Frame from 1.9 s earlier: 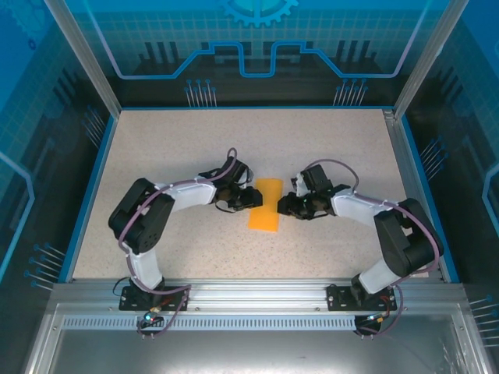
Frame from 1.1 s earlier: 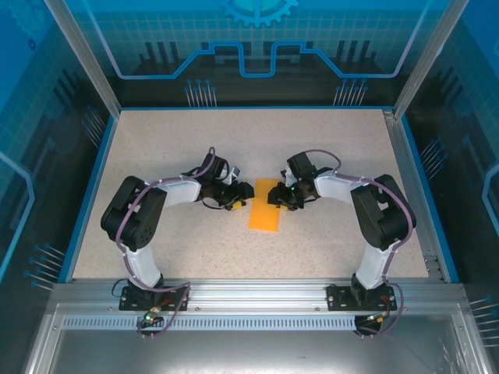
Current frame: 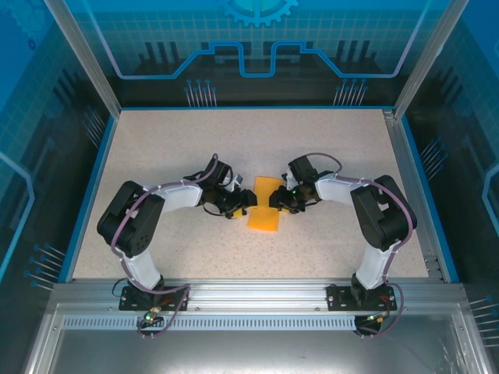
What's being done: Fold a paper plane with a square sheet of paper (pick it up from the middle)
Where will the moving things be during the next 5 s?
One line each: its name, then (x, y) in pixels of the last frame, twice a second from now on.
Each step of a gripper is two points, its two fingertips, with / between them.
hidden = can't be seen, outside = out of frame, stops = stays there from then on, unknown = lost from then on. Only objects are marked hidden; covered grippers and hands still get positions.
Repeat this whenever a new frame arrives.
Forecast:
robot's left gripper: (246, 213)/(257, 207) (248, 223)/(260, 216) (251, 221)/(261, 215) (254, 215)/(262, 208) (256, 207)/(261, 203) (259, 205)/(261, 203) (260, 204)/(262, 202) (259, 205)/(262, 203) (250, 207)/(261, 198) (245, 212)/(254, 206) (254, 219)/(259, 216)
robot's right gripper: (271, 207)/(279, 210) (271, 207)/(279, 210) (271, 207)/(279, 210) (269, 206)/(278, 210) (275, 201)/(286, 203) (253, 227)/(267, 219) (248, 228)/(261, 218) (256, 221)/(257, 220) (264, 220)/(264, 220) (277, 216)/(277, 216) (276, 214)/(276, 214)

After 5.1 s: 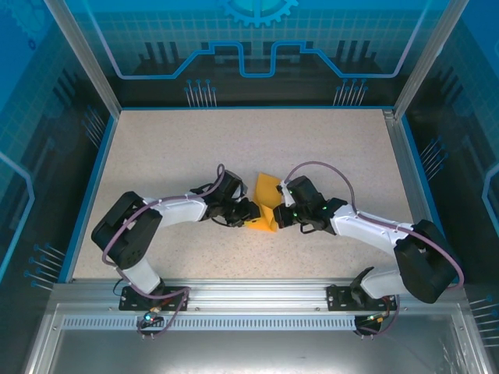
robot's left gripper: (255, 220)/(260, 218) (248, 215)/(260, 206) (257, 205)/(266, 197) (260, 202)/(261, 201) (261, 201)/(261, 201) (260, 202)/(263, 200) (250, 203)/(260, 195) (252, 210)/(255, 209) (253, 223)/(255, 222) (249, 222)/(251, 221) (249, 222)/(251, 221)
robot's right gripper: (276, 214)/(276, 214) (275, 215)/(275, 215) (272, 216)/(272, 216) (263, 217)/(271, 212) (251, 223)/(264, 213) (262, 216)/(262, 216) (275, 210)/(275, 210) (275, 210)/(275, 210) (275, 212)/(275, 212) (273, 213)/(273, 213) (277, 213)/(277, 213)

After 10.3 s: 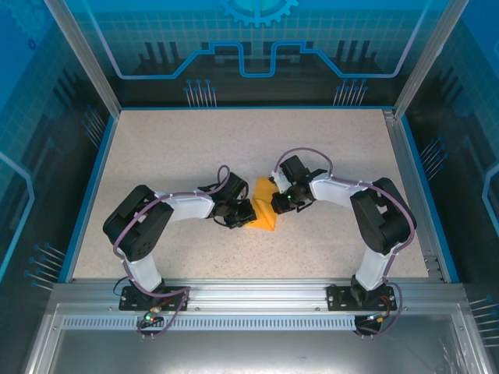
robot's left gripper: (251, 221)/(253, 221) (252, 221)/(253, 220) (252, 221)/(253, 220) (251, 220)/(255, 219) (262, 202)/(262, 202) (265, 204)/(266, 203) (264, 205)/(266, 204) stops
robot's right gripper: (275, 209)/(275, 209) (276, 209)/(276, 209) (276, 210)/(276, 210) (276, 210)/(276, 210) (276, 210)/(276, 210) (276, 210)/(276, 210) (276, 210)/(276, 210) (276, 210)/(276, 210) (275, 199)/(282, 198) (264, 216)/(265, 216) (267, 223)/(267, 223)

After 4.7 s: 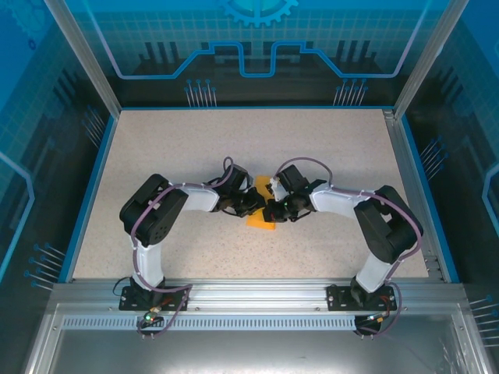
robot's left gripper: (263, 208)/(265, 207) (263, 208)/(265, 207) (264, 208)/(265, 207) (264, 208)/(265, 207) (264, 209)/(265, 208) (264, 209)/(265, 208) (264, 209)/(265, 207) (263, 208)/(265, 207) (255, 202)/(257, 200) (243, 194)/(246, 193) (263, 203)/(265, 201)
robot's right gripper: (264, 220)/(264, 220) (268, 223)/(268, 223) (268, 223)/(269, 223) (272, 226)/(272, 226) stops

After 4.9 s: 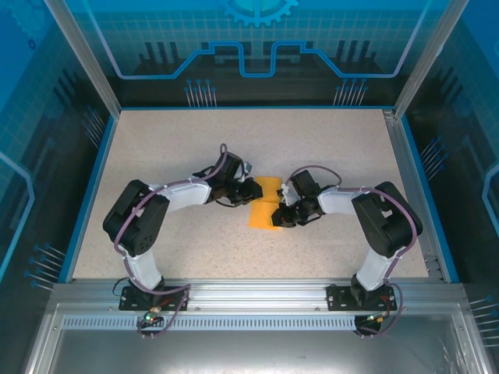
robot's left gripper: (259, 197)/(262, 196) (260, 208)/(263, 207) (260, 208)/(263, 207) (261, 208)/(263, 207) (260, 208)/(262, 207) (260, 208)/(262, 207) (260, 208)/(262, 207) (260, 208)/(262, 207) (259, 207)/(263, 206) (267, 211)/(267, 211) (270, 217)/(270, 217)
robot's right gripper: (273, 225)/(273, 225) (273, 225)/(274, 225) (264, 213)/(264, 213) (265, 217)/(265, 217) (267, 221)/(268, 221) (271, 225)/(272, 225) (278, 229)/(279, 229) (272, 219)/(273, 220) (274, 223)/(275, 223) stops

